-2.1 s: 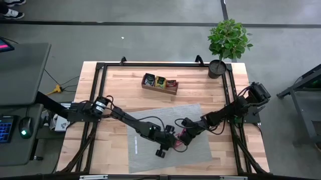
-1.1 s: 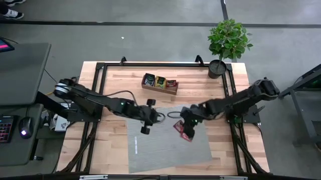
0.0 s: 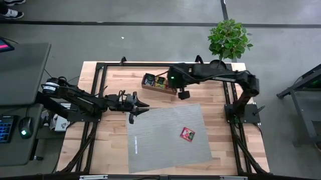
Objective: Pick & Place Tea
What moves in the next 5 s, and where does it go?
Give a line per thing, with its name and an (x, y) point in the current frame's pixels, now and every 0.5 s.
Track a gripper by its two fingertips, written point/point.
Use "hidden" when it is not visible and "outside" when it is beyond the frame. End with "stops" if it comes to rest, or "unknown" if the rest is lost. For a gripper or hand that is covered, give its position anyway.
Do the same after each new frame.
robot's left gripper: (150, 106)/(149, 110) (149, 108)/(149, 111) (149, 109)/(149, 112) (149, 109)/(149, 112) (149, 109)/(149, 112) (149, 109)/(149, 112) (149, 109)/(149, 113) (150, 111)/(150, 114) (155, 111)/(154, 115) (155, 113)/(155, 117) (171, 123)/(170, 126)
robot's right gripper: (177, 83)/(177, 83) (172, 79)/(172, 79) (173, 82)/(173, 82) (173, 80)/(173, 80) (173, 80)/(173, 80) (173, 81)/(173, 81) (173, 83)/(173, 81) (177, 84)/(177, 81) (181, 95)/(181, 95) (189, 117)/(189, 117) (198, 129)/(198, 129)

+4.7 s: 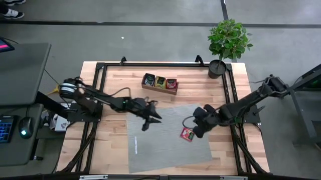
robot's left gripper: (161, 119)/(160, 122) (176, 127)/(175, 128) (179, 127)/(179, 128) (182, 129)/(182, 129) (185, 131)/(185, 131) (184, 132)/(184, 132) (183, 134)/(183, 134) (182, 133)/(182, 133) stops
robot's right gripper: (193, 121)/(193, 121) (199, 131)/(199, 131) (203, 136)/(203, 136) (200, 140)/(200, 140) (199, 140)/(199, 140) (199, 140)/(199, 140) (198, 141)/(198, 141) (198, 141)/(198, 141) (192, 142)/(193, 141) (191, 138)/(195, 137) (190, 137)/(194, 136)

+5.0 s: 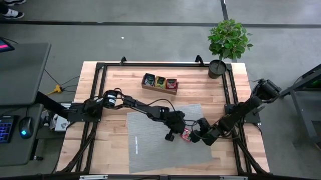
red tea packet: (187, 134) (187, 134) (187, 134) (187, 130) (188, 112) (182, 91) (178, 89) (175, 86) (172, 84) hidden hidden
robot's left gripper: (181, 132)/(181, 132) (181, 132)/(181, 132) (181, 133)/(181, 133) (178, 124)/(178, 124) (164, 114)/(164, 114) (150, 106)/(150, 106) (138, 106)/(138, 106) (136, 109)/(136, 109) stops
robot's right gripper: (190, 137)/(194, 136) (192, 136)/(192, 136) (191, 135)/(191, 135) (192, 132)/(192, 132) (193, 112)/(193, 112) (185, 89)/(185, 89) (175, 81)/(175, 81) (177, 80)/(177, 80) (176, 82)/(176, 82) (176, 83)/(176, 81) (165, 82)/(165, 82)

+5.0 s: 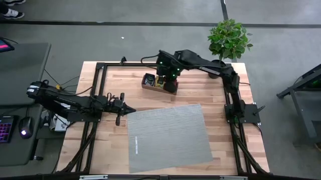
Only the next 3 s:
robot's left gripper: (136, 111)/(136, 111) (133, 109)/(133, 109) (133, 104)/(133, 104) (131, 94)/(131, 94) (129, 91)/(129, 91) (129, 94)/(129, 94) (129, 94)/(129, 94)
robot's right gripper: (165, 82)/(165, 82) (174, 90)/(174, 90) (190, 90)/(190, 90) (200, 90)/(200, 90) (202, 90)/(202, 90) (200, 98)/(200, 97) (200, 98)/(200, 97)

